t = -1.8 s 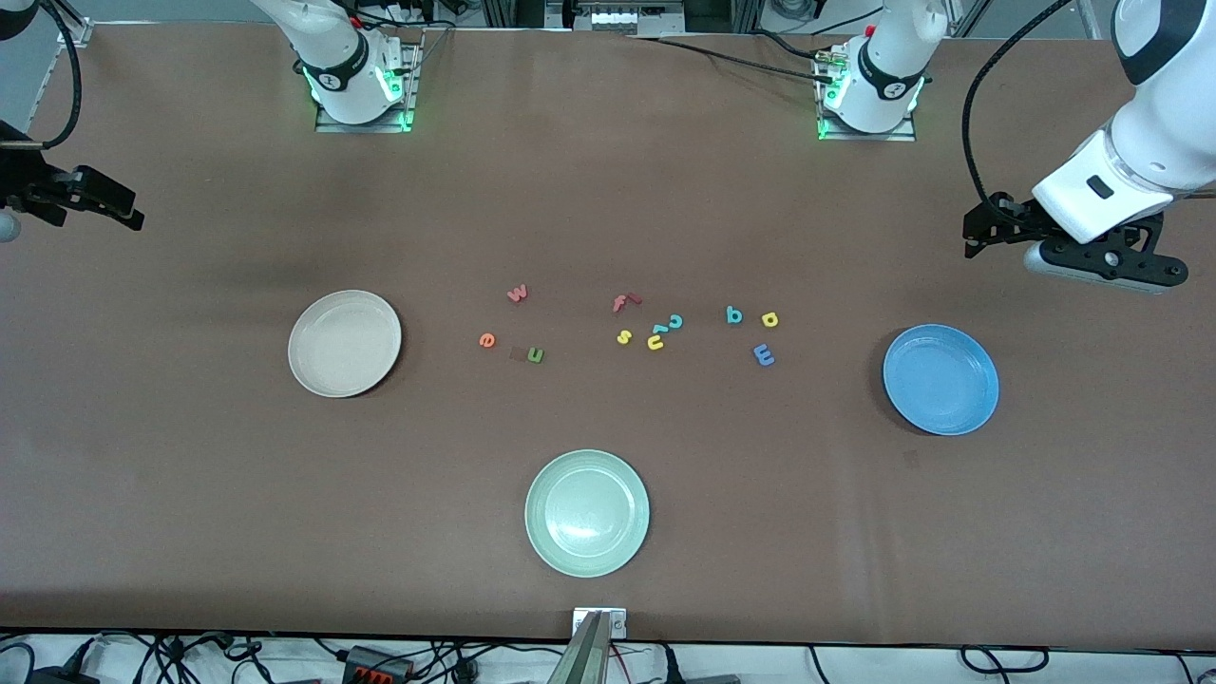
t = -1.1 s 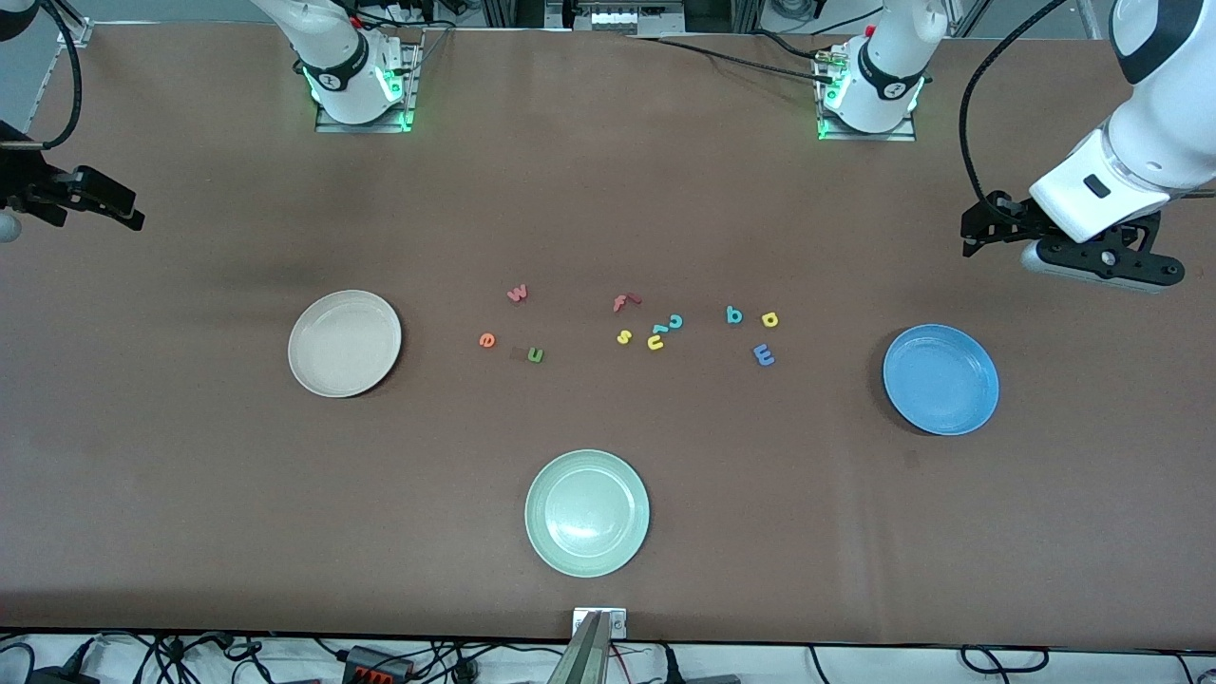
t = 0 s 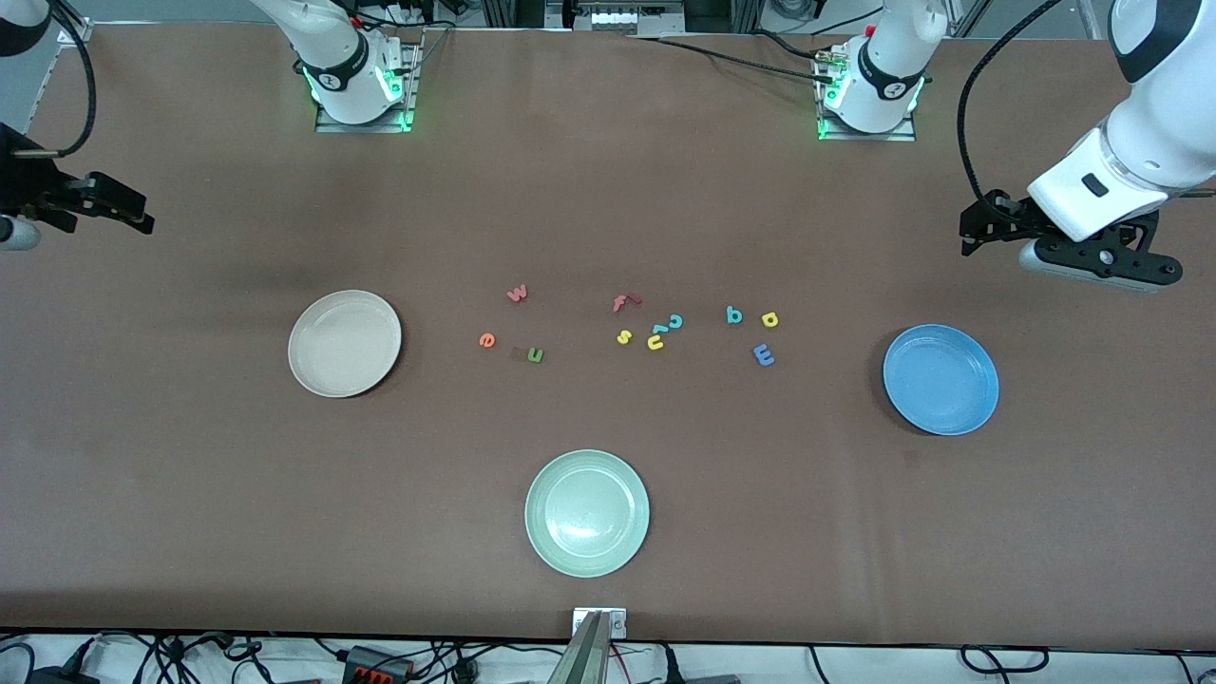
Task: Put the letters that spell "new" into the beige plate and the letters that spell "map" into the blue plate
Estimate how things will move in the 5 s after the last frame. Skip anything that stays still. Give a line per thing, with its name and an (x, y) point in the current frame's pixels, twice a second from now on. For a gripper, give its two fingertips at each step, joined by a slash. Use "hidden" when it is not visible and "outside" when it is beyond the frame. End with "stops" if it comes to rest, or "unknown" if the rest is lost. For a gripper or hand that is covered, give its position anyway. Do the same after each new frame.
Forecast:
robot's left gripper: (966, 250)/(1041, 264) (966, 250)/(1041, 264) (966, 249)/(1040, 263) (966, 248)/(1040, 263) (966, 248)/(1040, 263) (966, 248)/(1040, 263) (965, 248)/(1039, 263) (955, 252)/(1028, 268) (927, 291)/(994, 306) (809, 354)/(865, 347) (747, 361)/(794, 351)
robot's right gripper: (79, 228)/(150, 229) (235, 292)/(292, 283) (346, 335)/(399, 322) (411, 335)/(461, 321) (442, 336)/(487, 338) (463, 332)/(500, 342) (470, 335)/(501, 344) (482, 340)/(496, 343) (450, 353)/(463, 358) (354, 351)/(369, 355) (346, 341)/(366, 345)

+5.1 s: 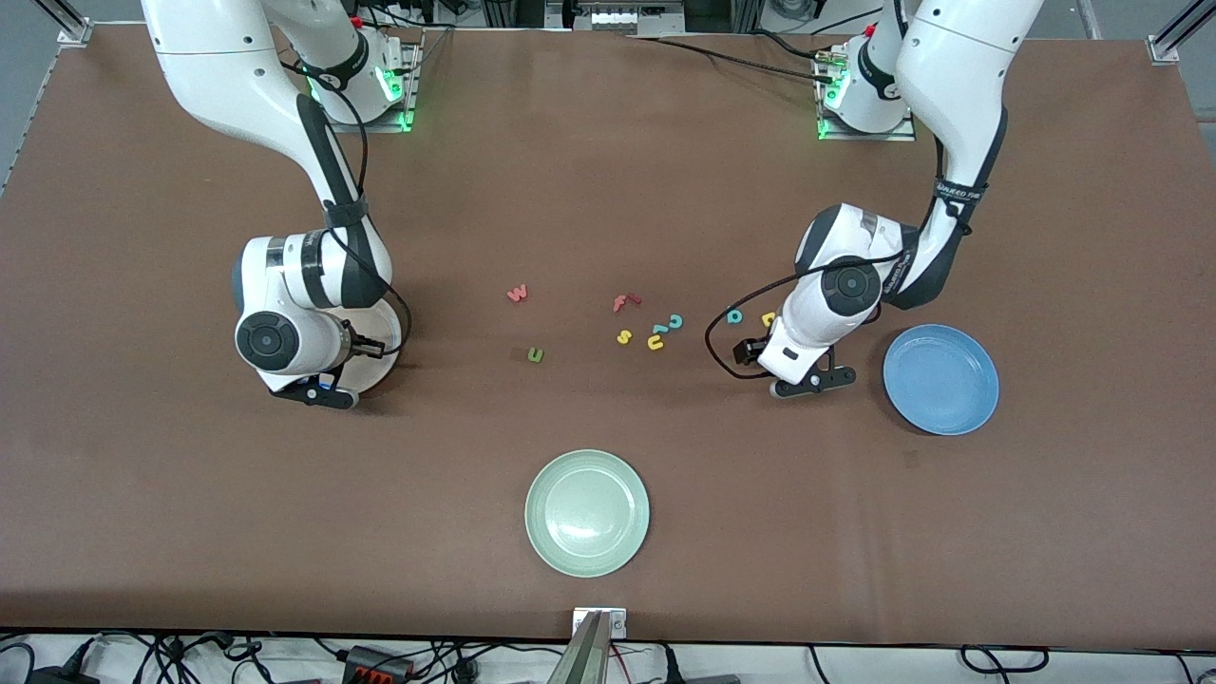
robot's left gripper: (746, 360)/(793, 351) (752, 363)/(800, 353) (752, 359)/(798, 349) (753, 358)/(773, 353) (763, 361)/(777, 358) (852, 371)/(867, 370) (911, 378)/(929, 379) (827, 351)/(878, 357) (718, 315)/(767, 317) (714, 312)/(754, 315) (723, 318)/(751, 319)
robot's right gripper: (343, 341)/(368, 346) (371, 358)/(423, 353) (441, 350)/(490, 350) (495, 345)/(532, 356) (514, 349)/(547, 361) (523, 349)/(549, 358) (529, 352)/(544, 357) (523, 360)/(536, 365) (446, 360)/(460, 365) (358, 337)/(372, 340) (352, 328)/(367, 330)

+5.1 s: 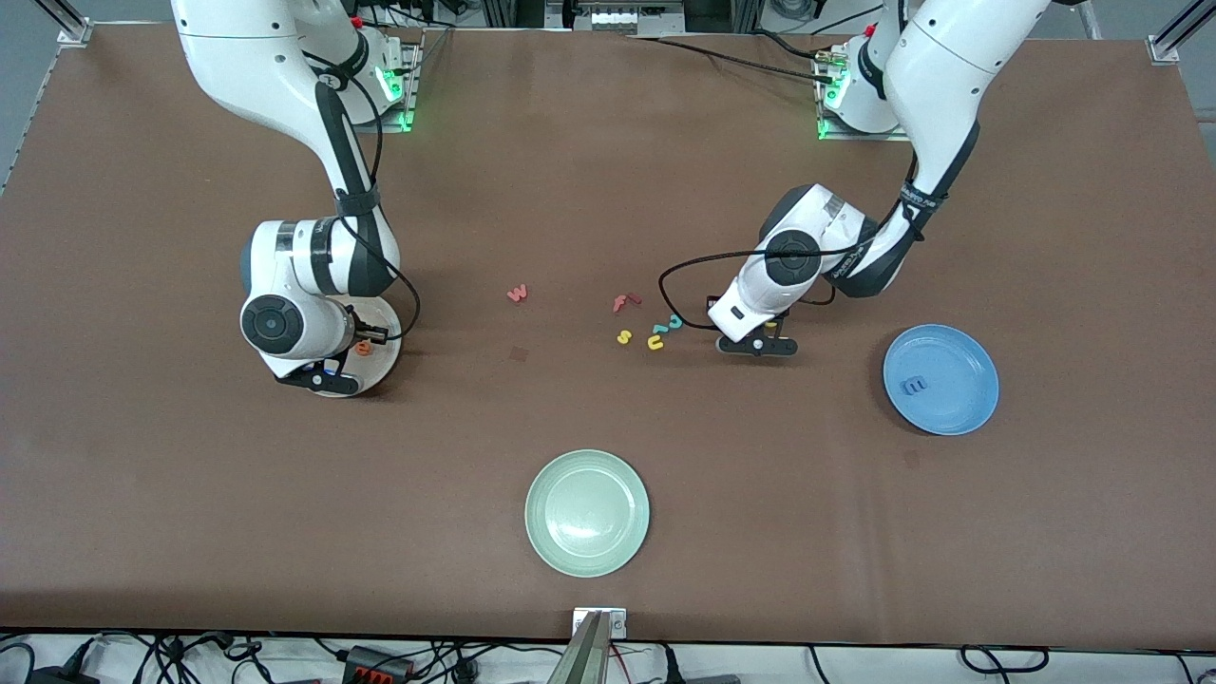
robot's left gripper: (723, 318)/(749, 319) (730, 321)/(743, 322) (817, 334)/(833, 336) (916, 366)/(931, 369) (899, 365)/(933, 374) (805, 333)/(856, 344) (745, 305)/(789, 329) (757, 303)/(788, 341) (762, 306)/(782, 346) (766, 316)/(773, 334) (794, 332)/(801, 345)
robot's right gripper: (352, 329)/(368, 332) (362, 328)/(413, 332) (442, 302)/(493, 303) (469, 290)/(513, 311) (493, 283)/(528, 314) (506, 280)/(533, 316) (507, 286)/(528, 316) (514, 294)/(528, 313) (519, 301)/(527, 310) (471, 326)/(481, 335) (370, 338)/(383, 344)

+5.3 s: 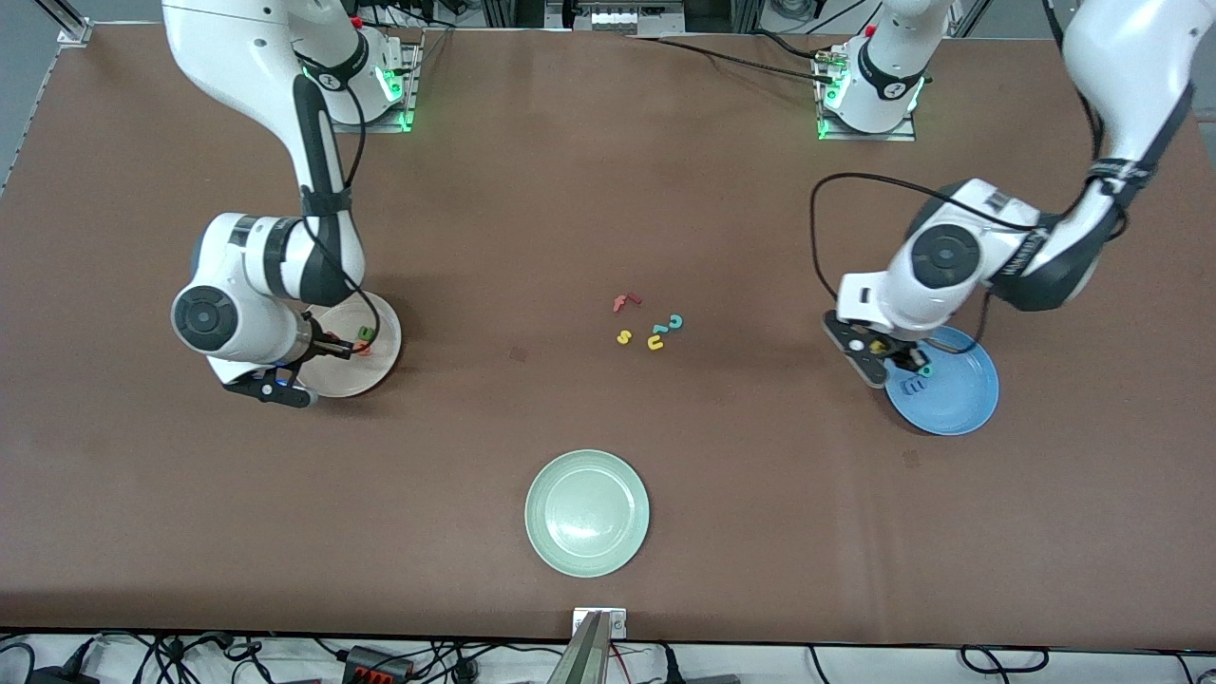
yellow letter a: (876, 348) hidden hidden (942, 357) stops
robot's left gripper: (877, 343)/(887, 355) (947, 349)/(960, 358) (933, 348)/(963, 370) (944, 330)/(997, 359) (939, 297)/(1006, 319) (949, 300)/(1016, 307) (990, 299)/(1064, 298) (980, 276)/(1052, 280) (979, 263)/(1053, 269) stops
robot's right gripper: (322, 344)/(336, 348) (313, 340)/(327, 343) (314, 339)/(346, 345) (260, 331)/(312, 343) (228, 329)/(283, 340) (201, 341)/(263, 343) (87, 317)/(159, 323) (24, 277)/(101, 283) (31, 259)/(109, 265) (51, 233)/(126, 238) (68, 204)/(142, 208)

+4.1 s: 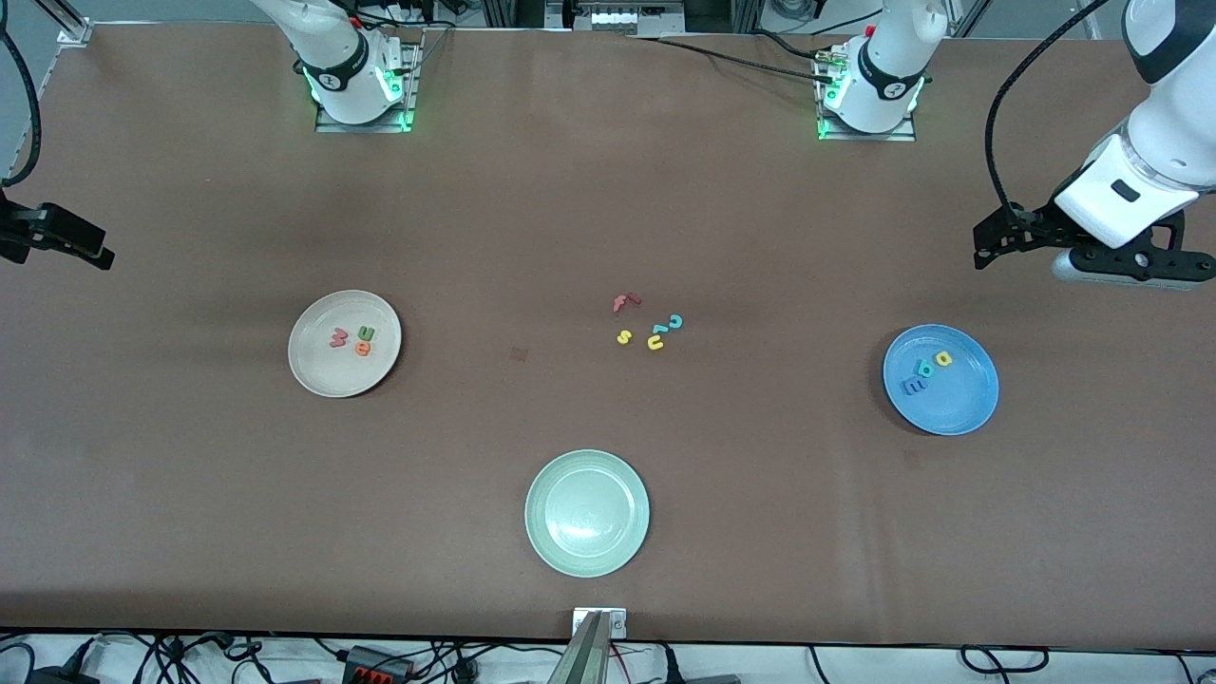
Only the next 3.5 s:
robot's right gripper: (31, 257)/(109, 263) (57, 227)/(131, 231) (70, 203)/(143, 207) stops

